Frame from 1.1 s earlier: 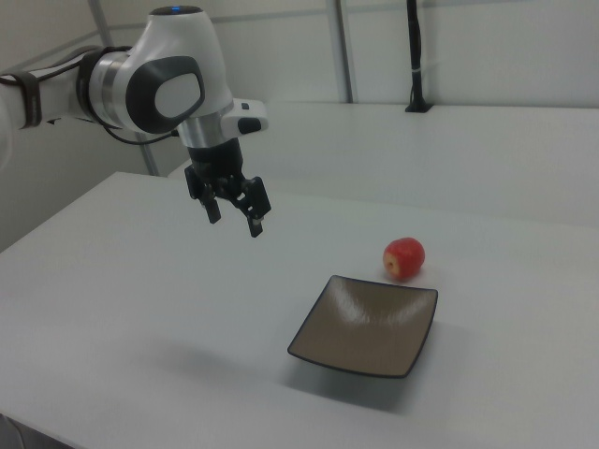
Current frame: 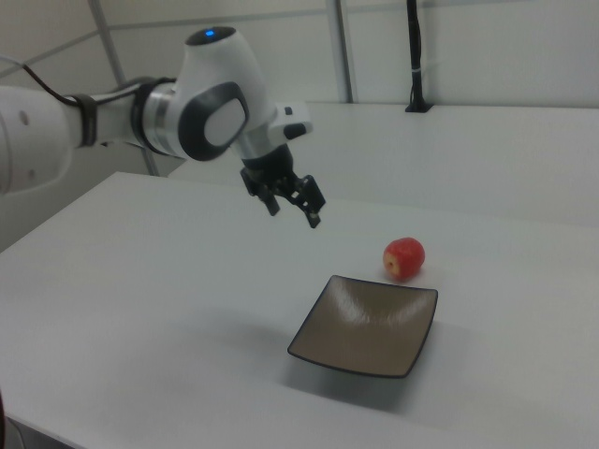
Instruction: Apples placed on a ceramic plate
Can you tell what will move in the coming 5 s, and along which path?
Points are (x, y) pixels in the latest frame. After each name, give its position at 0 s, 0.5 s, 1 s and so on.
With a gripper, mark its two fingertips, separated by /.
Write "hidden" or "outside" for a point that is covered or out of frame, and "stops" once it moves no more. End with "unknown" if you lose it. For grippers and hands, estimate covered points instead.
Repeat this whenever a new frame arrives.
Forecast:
red apple: (403, 258) (403, 258) (403, 258) (403, 258) (406, 257) (409, 248) (409, 229) (394, 265) (372, 329) (367, 335) (366, 330)
gripper: (315, 224)/(278, 213) (368, 222)/(332, 213) (402, 237)/(368, 228) (416, 247)/(382, 238) (424, 259)/(390, 250) (422, 261)/(396, 254) (431, 228)/(404, 220) (393, 252)/(364, 246) (380, 279)/(341, 274) (371, 282)/(329, 276) (300, 250)/(259, 239)

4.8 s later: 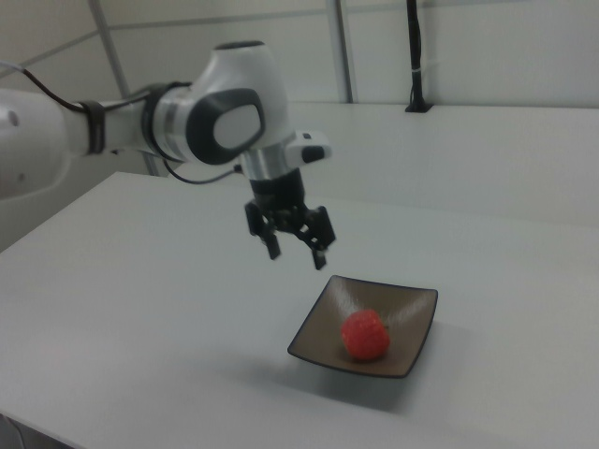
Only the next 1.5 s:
red apple: (365, 335) (369, 319) stops
gripper: (324, 267)/(282, 259) (273, 231)/(234, 218) (245, 233)/(206, 223) (237, 232)/(199, 223)

